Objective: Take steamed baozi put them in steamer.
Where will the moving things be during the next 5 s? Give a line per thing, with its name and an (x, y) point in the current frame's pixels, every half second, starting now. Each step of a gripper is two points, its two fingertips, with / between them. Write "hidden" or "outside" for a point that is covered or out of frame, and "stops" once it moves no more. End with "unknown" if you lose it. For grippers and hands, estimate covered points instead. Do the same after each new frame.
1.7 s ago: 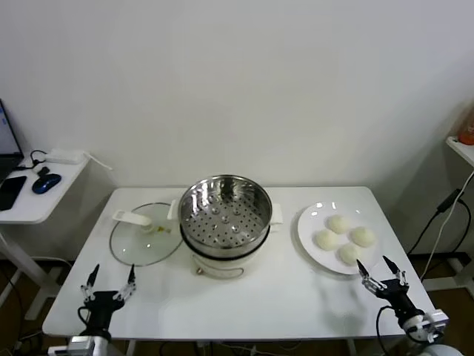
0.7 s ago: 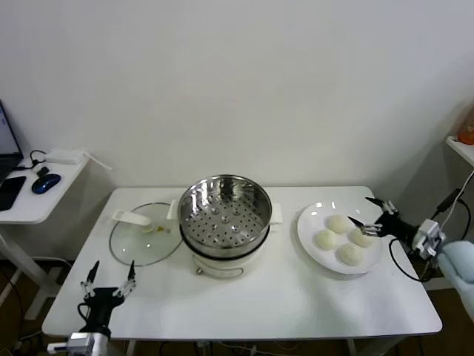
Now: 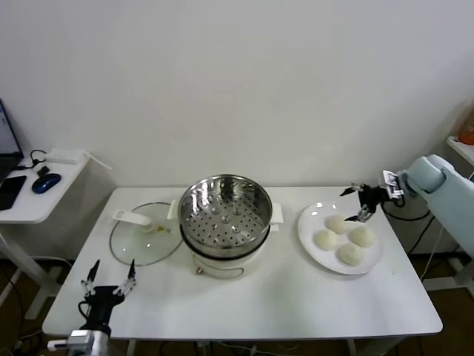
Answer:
white baozi: (338, 224) (338, 224) (338, 224) (338, 224) (338, 224) (337, 224) (336, 216) (337, 203) (320, 179) (276, 185) (241, 190)
robot's left gripper: (98, 258)/(132, 257) (96, 255)/(131, 254) (96, 255)/(130, 255) (95, 258)/(130, 258) (95, 262)/(129, 262) (95, 263)/(130, 262) (94, 264)/(129, 263) (92, 266)/(126, 264) (94, 265)/(128, 264) (93, 266)/(128, 265) (89, 265)/(124, 264)
robot's right gripper: (345, 196)/(349, 220) (347, 201)/(356, 224) (340, 209)/(350, 231) (335, 210)/(344, 231) (336, 212)/(345, 233) (336, 214)/(344, 233) (335, 214)/(342, 231) (335, 198)/(344, 215) (307, 170)/(322, 185) (262, 176)/(281, 185) (225, 187)/(245, 191)

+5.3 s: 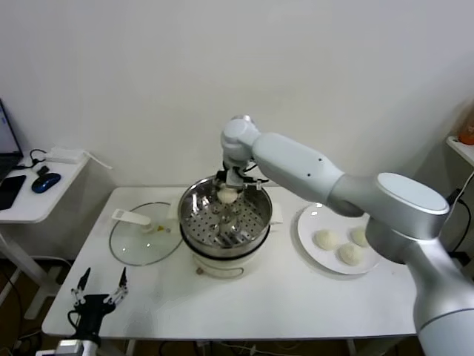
robot's right gripper: (218, 191)/(238, 194) (214, 196)/(234, 198) (212, 194)/(238, 196) (227, 178)/(254, 186) (284, 171)/(300, 193) (324, 195)/(334, 219) (324, 218)/(333, 241) (326, 225)/(335, 247) (324, 227)/(332, 249) (324, 229)/(332, 248) (324, 226)/(331, 244)

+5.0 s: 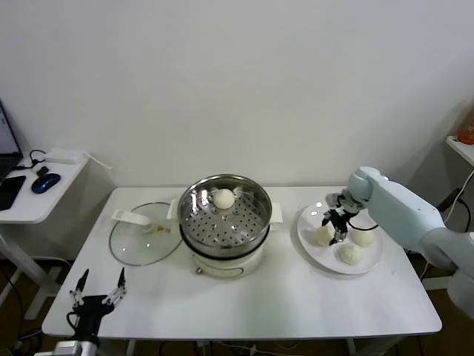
white baozi: (326, 236) (320, 212) (289, 179) (239, 189) (211, 203) (203, 216) (203, 216) (203, 218) stops
robot's right gripper: (324, 226)/(331, 244) (316, 199)/(323, 217) (284, 168)/(290, 188) (231, 175)/(237, 194) (204, 200)/(210, 219) (202, 207)/(207, 226) (203, 206)/(209, 225) (203, 205)/(210, 228) (208, 201)/(216, 224) (249, 185)/(262, 209) (315, 190)/(329, 214)

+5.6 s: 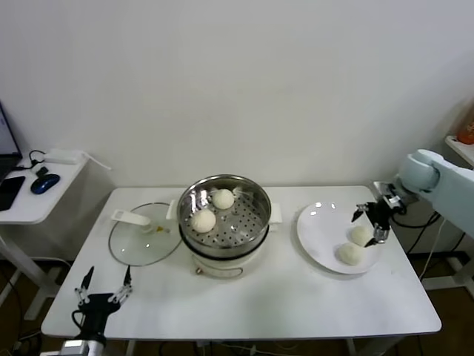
white baozi: (350, 254) (350, 254) (350, 254) (351, 253) (351, 253) (350, 248) (339, 228) (299, 203) (258, 209) (234, 220) (227, 229)
robot's right gripper: (354, 223)/(366, 248) (352, 238)/(363, 263) (345, 240)/(357, 264) (346, 240)/(357, 263) (347, 243)/(357, 263) (347, 240)/(357, 260) (332, 215)/(347, 234) (286, 194)/(309, 207) (242, 205)/(268, 210) (222, 218)/(247, 218) (215, 229)/(240, 228)

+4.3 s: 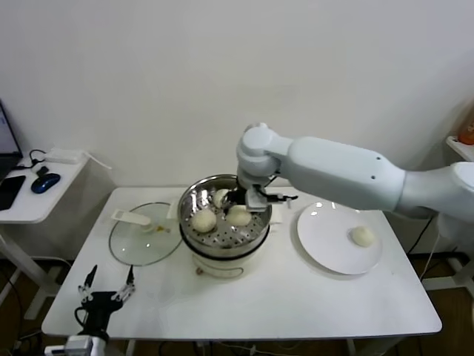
white baozi: (238, 216) (227, 226) (226, 233) stops
robot's left gripper: (95, 263)/(130, 262) (96, 264)/(130, 263) (96, 265)/(131, 264) (96, 264)/(131, 264) (96, 264)/(131, 264) (98, 262)/(132, 262) (104, 255)/(139, 255) (105, 254)/(139, 255) (101, 258)/(135, 258) (101, 261)/(136, 261) (101, 262)/(136, 261)
robot's right gripper: (226, 214)/(253, 215) (217, 225)/(242, 224) (214, 233)/(239, 231) (213, 234)/(239, 233) (214, 229)/(243, 228) (232, 201)/(260, 212) (292, 181)/(307, 205) (348, 206)/(360, 231) (365, 216)/(374, 240) (360, 221)/(368, 244) (359, 225)/(366, 248)

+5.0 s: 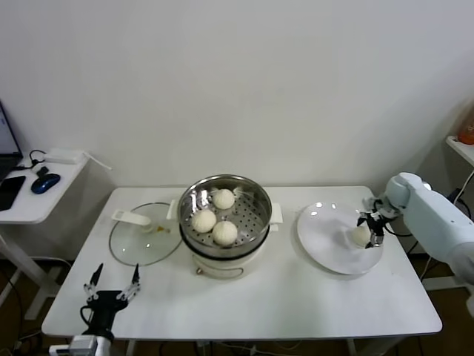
white baozi: (362, 237) (362, 237) (364, 234) (361, 228) (334, 200) (290, 179) (262, 190) (255, 207) (253, 213) stops
robot's right gripper: (359, 225)/(366, 248) (360, 227)/(366, 248) (362, 225)/(367, 244) (359, 219)/(365, 237) (331, 192)/(337, 210) (289, 170)/(294, 189) (262, 181)/(267, 199) (254, 197)/(260, 215) (252, 203)/(257, 220) (250, 201)/(255, 223) (251, 189)/(258, 212)

